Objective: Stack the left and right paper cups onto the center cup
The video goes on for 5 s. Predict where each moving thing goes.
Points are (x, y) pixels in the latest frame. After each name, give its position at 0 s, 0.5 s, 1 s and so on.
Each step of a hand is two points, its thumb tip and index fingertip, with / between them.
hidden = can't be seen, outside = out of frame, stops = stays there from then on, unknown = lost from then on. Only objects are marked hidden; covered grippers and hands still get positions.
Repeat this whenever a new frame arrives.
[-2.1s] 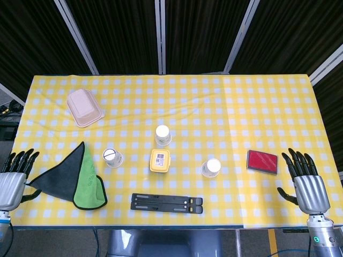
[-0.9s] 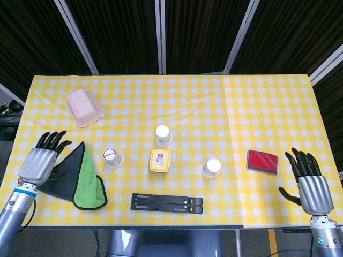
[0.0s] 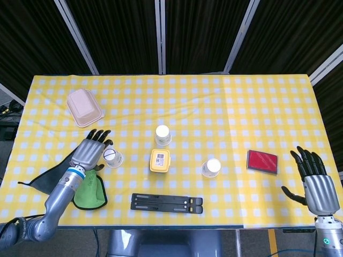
white paper cup with black line: (113, 158) (113, 158) (115, 150) (131, 134) (153, 130) (163, 132) stops
left robot hand: (103, 165)/(112, 144) (108, 165)/(115, 148) (110, 156)/(116, 141) (126, 140)/(132, 125) (148, 134)/(156, 120) (160, 136)/(171, 116) (154, 139)/(168, 109) (118, 152)/(127, 117) (56, 182)/(58, 138) (48, 184)/(43, 145) (48, 183)/(43, 145)
right robot hand: (282, 187)/(290, 151) (282, 186)/(291, 150) (283, 186)/(292, 150) (286, 183)/(297, 147) (289, 180)/(301, 144) (290, 178)/(303, 143) (290, 179)/(303, 143) (286, 179)/(297, 144) (277, 179)/(284, 146) (240, 177)/(235, 148) (223, 177)/(216, 151)

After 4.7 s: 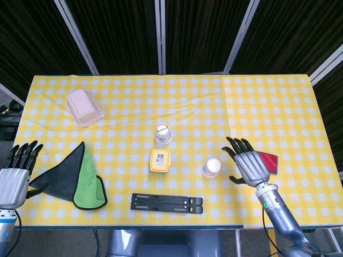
white paper cup: (211, 168) (211, 168) (211, 168) (209, 166) (199, 154) (179, 135) (170, 130) (169, 129) (165, 128) (162, 130) (163, 130)
left robot hand: (48, 183)/(43, 145) (49, 183)/(43, 145) (49, 183)/(44, 145) (50, 183)/(44, 144) (48, 182)/(42, 143) (44, 179)/(37, 140) (45, 177)/(37, 138) (46, 176)/(38, 138) (46, 176)/(38, 138) (47, 177)/(40, 139) (47, 180)/(40, 142)
right robot hand: (229, 177)/(222, 148) (219, 177)/(212, 153) (214, 176)/(208, 157) (214, 173)/(209, 156) (204, 161)/(200, 144) (185, 143)/(181, 126) (175, 138)/(171, 120) (174, 136)/(169, 120) (170, 135)/(165, 119) (172, 134)/(163, 109) (213, 153)/(209, 125)

